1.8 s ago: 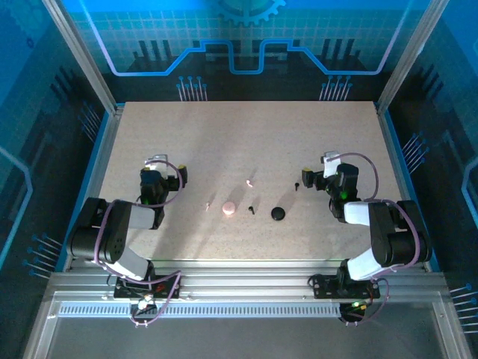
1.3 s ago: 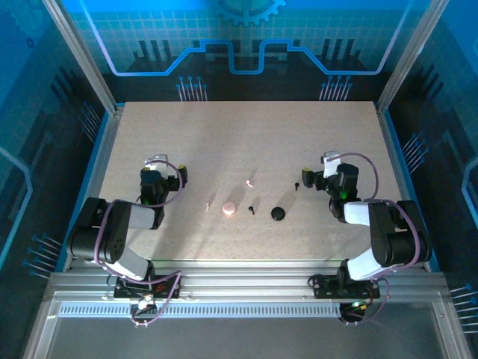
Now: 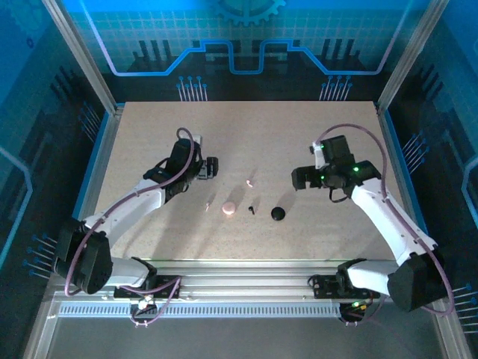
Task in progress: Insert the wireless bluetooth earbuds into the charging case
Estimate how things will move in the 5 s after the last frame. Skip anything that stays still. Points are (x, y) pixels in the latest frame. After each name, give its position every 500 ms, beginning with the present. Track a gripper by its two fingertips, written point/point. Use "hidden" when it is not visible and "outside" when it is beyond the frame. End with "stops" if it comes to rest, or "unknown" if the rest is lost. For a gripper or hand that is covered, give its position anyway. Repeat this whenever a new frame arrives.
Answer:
robot's left gripper: (189, 161)/(212, 162) (186, 172)/(209, 172) (180, 178)/(203, 176) (179, 178)/(202, 176) (180, 179)/(202, 177) (184, 175)/(206, 174) (207, 168)/(223, 175) (231, 183)/(240, 198) (248, 186)/(256, 200) (252, 183)/(261, 196) (253, 181)/(262, 194)
robot's right gripper: (298, 178)/(324, 175) (282, 206)/(302, 203) (269, 212)/(286, 209) (270, 214)/(287, 211) (271, 217)/(287, 214) (276, 213)/(289, 212) (272, 193)/(284, 194) (265, 181)/(274, 182) (257, 182)/(264, 185) (256, 185)/(263, 189) (256, 185)/(263, 189)

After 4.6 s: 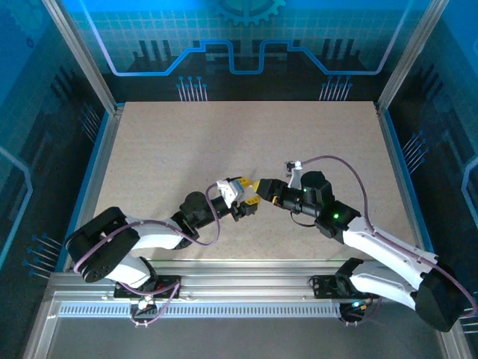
black charging case: hidden hidden (262, 185) (259, 185) (258, 189) (259, 196) (259, 200) (259, 199) (261, 197) (259, 203) (255, 209)
robot's left gripper: (252, 182)/(261, 195) (254, 180)/(263, 193) (258, 185)/(263, 192) (252, 181)/(255, 187) (254, 191)/(255, 198) (255, 196)/(255, 203) (255, 198)/(256, 205) (256, 198)/(256, 205) (253, 194)/(255, 212) (248, 200)/(250, 217) (249, 203)/(251, 219)
robot's right gripper: (256, 185)/(263, 189) (257, 185)/(264, 189) (256, 185)/(264, 188) (264, 184)/(275, 178) (270, 202)/(273, 184) (268, 204)/(266, 190) (267, 203)/(264, 192) (266, 201)/(263, 192) (267, 197)/(267, 191) (264, 204)/(263, 199) (260, 209)/(259, 205)

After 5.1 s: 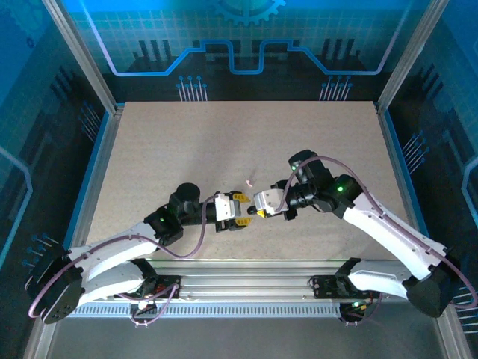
black charging case: (255, 210) (254, 209) (253, 209) (252, 208) (251, 207) (250, 206) (249, 205) (237, 203) (223, 201) (215, 201) (214, 203)
robot's left gripper: (249, 202)/(252, 218) (251, 202)/(253, 217) (251, 206)/(252, 214) (251, 207)/(252, 213) (251, 206)/(252, 213) (250, 206)/(251, 211) (250, 205)/(251, 211) (238, 201)/(240, 205) (222, 202)/(225, 206) (214, 204)/(217, 208) (214, 206)/(217, 209)
robot's right gripper: (259, 210)/(258, 206) (257, 210)/(255, 206) (255, 209)/(254, 205) (255, 211)/(252, 196) (254, 211)/(251, 197) (256, 205)/(254, 191) (256, 193)/(256, 179) (260, 182)/(265, 168) (257, 196)/(265, 188) (249, 202)/(256, 199) (248, 209)/(256, 206)

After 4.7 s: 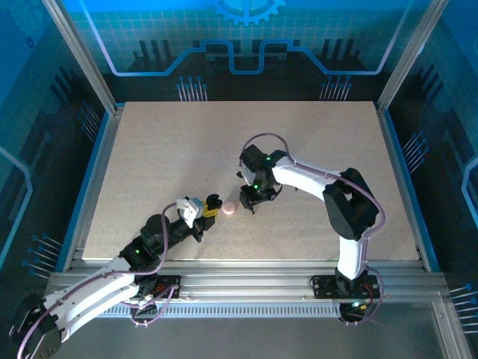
black charging case: (214, 203) (214, 203) (214, 203) (216, 202) (228, 201) (240, 199) (245, 198) (250, 198) (255, 197) stops
robot's left gripper: (214, 205)/(217, 209) (213, 206)/(217, 209) (213, 206)/(217, 209) (213, 206)/(217, 210) (219, 209)/(222, 212) (240, 202)/(242, 206) (252, 201)/(253, 205) stops
robot's right gripper: (247, 205)/(254, 202) (248, 210)/(256, 207) (250, 210)/(256, 207) (252, 209)/(255, 207) (254, 202)/(257, 201) (267, 193)/(270, 191) (261, 198)/(264, 196) (258, 193)/(260, 190) (256, 193)/(258, 190) stops

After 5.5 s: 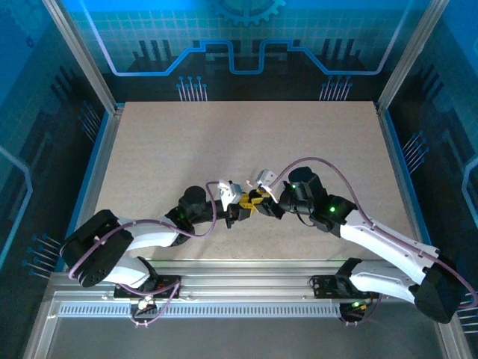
black charging case: (255, 197) (255, 196) (255, 197) (253, 200) (253, 202) (255, 203) (255, 203) (255, 203) (251, 202) stops
robot's left gripper: (255, 201)/(257, 205) (255, 200)/(256, 204) (254, 201)/(256, 205) (253, 204)/(254, 208) (253, 205)/(254, 209) (254, 206)/(255, 211) (254, 206)/(255, 211) (254, 206)/(255, 211) (249, 203)/(250, 207) stops
robot's right gripper: (254, 200)/(258, 192) (256, 199)/(263, 188) (263, 193)/(272, 184) (263, 201)/(271, 191) (265, 211)/(272, 197) (260, 209)/(266, 195) (256, 207)/(262, 192) (255, 206)/(261, 191) (256, 200)/(264, 185) (267, 178)/(279, 169) (282, 176)/(293, 175)

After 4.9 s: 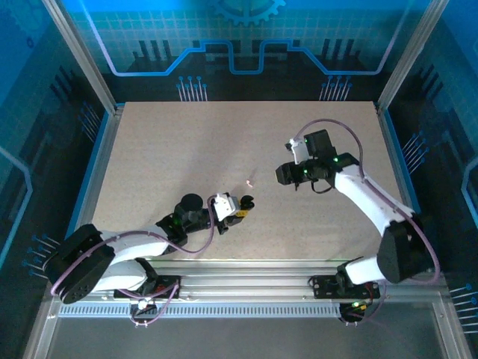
black charging case: (246, 203) (251, 201) (251, 200) (251, 199) (252, 199) (253, 200) (261, 191) (265, 185) (266, 183) stops
black earbud: (249, 206) (253, 204) (254, 203) (254, 201) (255, 201) (255, 202) (263, 194) (267, 187) (268, 186) stops
robot's left gripper: (245, 206)/(247, 210) (250, 203)/(251, 208) (250, 202)/(252, 207) (249, 202)/(251, 206) (249, 201)/(251, 206) (251, 202)/(253, 206) (260, 193)/(262, 197) (265, 188)/(267, 192) (266, 186)/(268, 190) stops
robot's right gripper: (278, 175)/(290, 173) (293, 183)/(304, 183) (293, 184)/(303, 185) (294, 185)/(301, 186) (296, 185)/(300, 185) (298, 181)/(301, 181) (297, 175)/(300, 175) (289, 178)/(293, 178) (278, 174)/(281, 174) (272, 176)/(276, 175) (272, 175)/(276, 174)

